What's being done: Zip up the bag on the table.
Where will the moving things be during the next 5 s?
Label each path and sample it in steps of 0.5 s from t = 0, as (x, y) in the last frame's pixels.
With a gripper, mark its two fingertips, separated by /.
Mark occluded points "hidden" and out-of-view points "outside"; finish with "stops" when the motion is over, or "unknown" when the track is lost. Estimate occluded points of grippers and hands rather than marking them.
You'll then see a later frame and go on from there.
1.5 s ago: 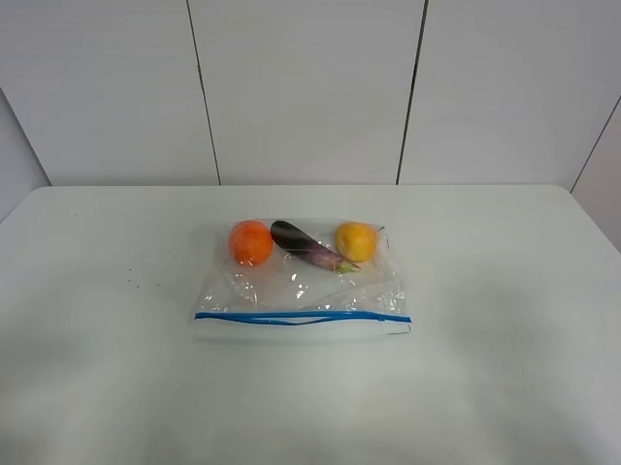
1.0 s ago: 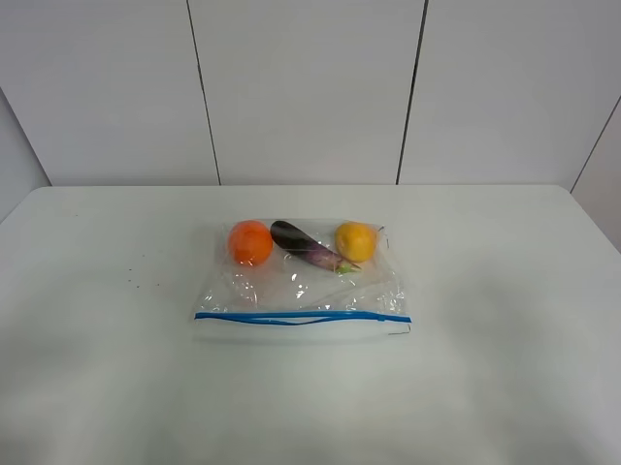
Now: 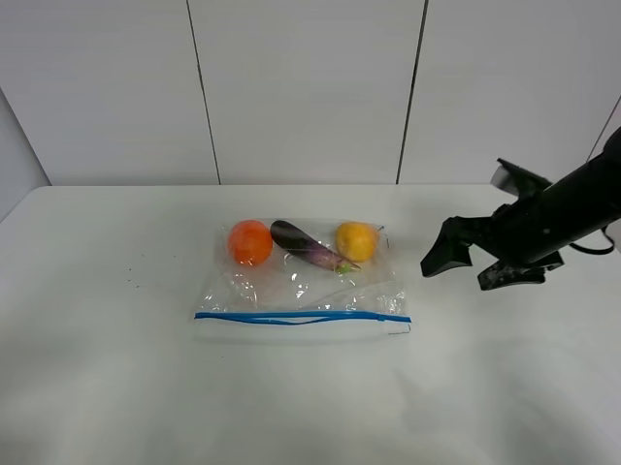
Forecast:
clear blue-zippered bag of produce: (303, 274) (303, 274) (303, 274) (301, 273) (297, 271) (293, 266) (292, 251) (292, 244) stops
right gripper: (423, 270)/(480, 284) (402, 279)/(448, 294) (381, 287)/(416, 305) (370, 293)/(395, 310) (374, 296)/(387, 308) (376, 294)/(381, 303) (374, 273)/(378, 282) (373, 264)/(376, 273) stops

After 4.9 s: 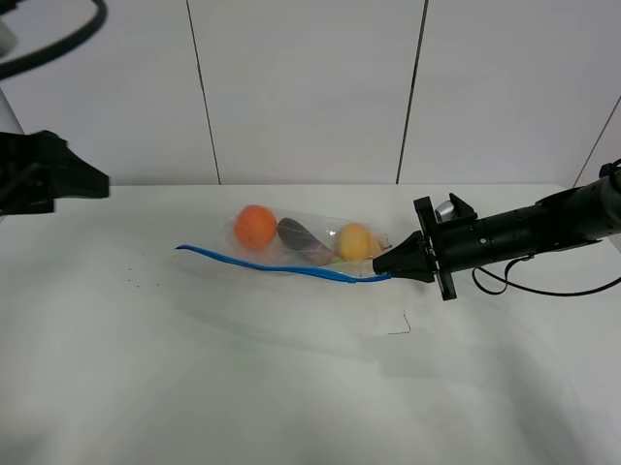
clear blue-zippered bag of produce: (292, 244) (291, 241) (291, 238) (290, 234) (289, 231) (289, 231) (289, 231) (288, 231) (286, 231) (285, 231) (280, 231)
left gripper: (109, 186)/(53, 206) (199, 209)/(152, 241) (288, 231)/(251, 276) (340, 243)/(313, 295) (348, 237)/(329, 288) (353, 234)/(340, 274) (347, 243)/(341, 261) (317, 233)/(314, 243) (276, 213)/(273, 222) (235, 194)/(233, 202) (197, 183)/(194, 191)
right gripper: (373, 264)/(376, 272) (370, 259)/(373, 268) (367, 255)/(370, 264) (360, 247)/(363, 256) (354, 239)/(356, 248) (353, 239)/(356, 248) (353, 239)/(356, 248) (353, 238)/(355, 246) (352, 235)/(354, 244) stops

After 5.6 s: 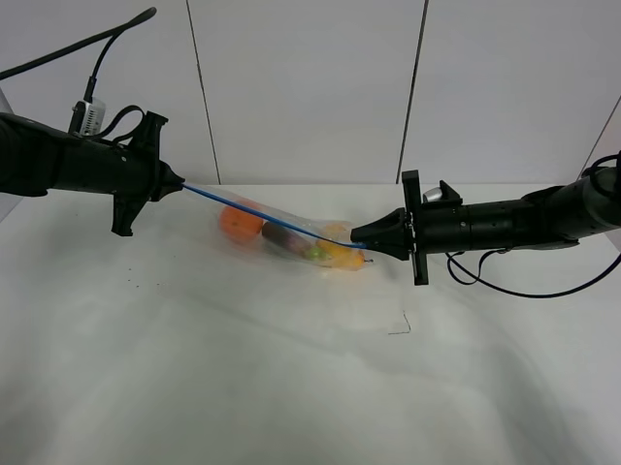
left gripper: (184, 180)/(182, 188) (175, 179)/(173, 188) (165, 165)/(149, 199) (132, 184)/(95, 190) (99, 219)/(56, 217) (91, 232)/(45, 229) (98, 231)/(52, 230) (52, 271)/(0, 267) outside outside outside
right gripper: (350, 232)/(352, 241) (350, 233)/(352, 241) (352, 237)/(354, 246) (352, 239)/(354, 248) (352, 240)/(354, 249) (352, 241)/(354, 249) (352, 241)/(354, 250) (352, 242)/(354, 251) stops

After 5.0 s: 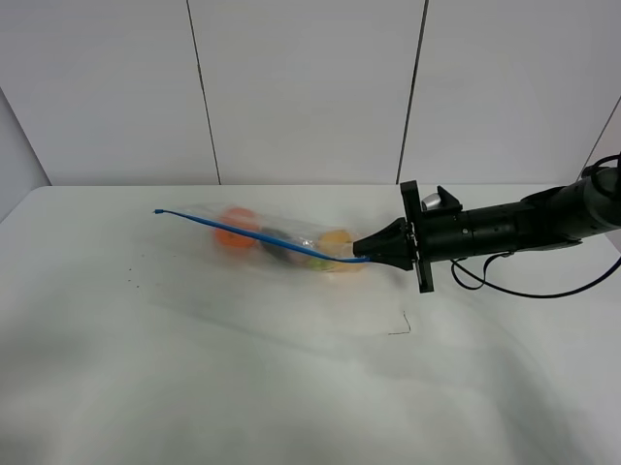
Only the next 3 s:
clear blue-zippered bag of produce: (270, 239) (269, 281) (268, 289) stops
right gripper: (353, 246)/(355, 255) (367, 239)/(386, 286) (464, 199)/(520, 211) (501, 236)/(569, 241) (574, 334)/(606, 345) outside outside

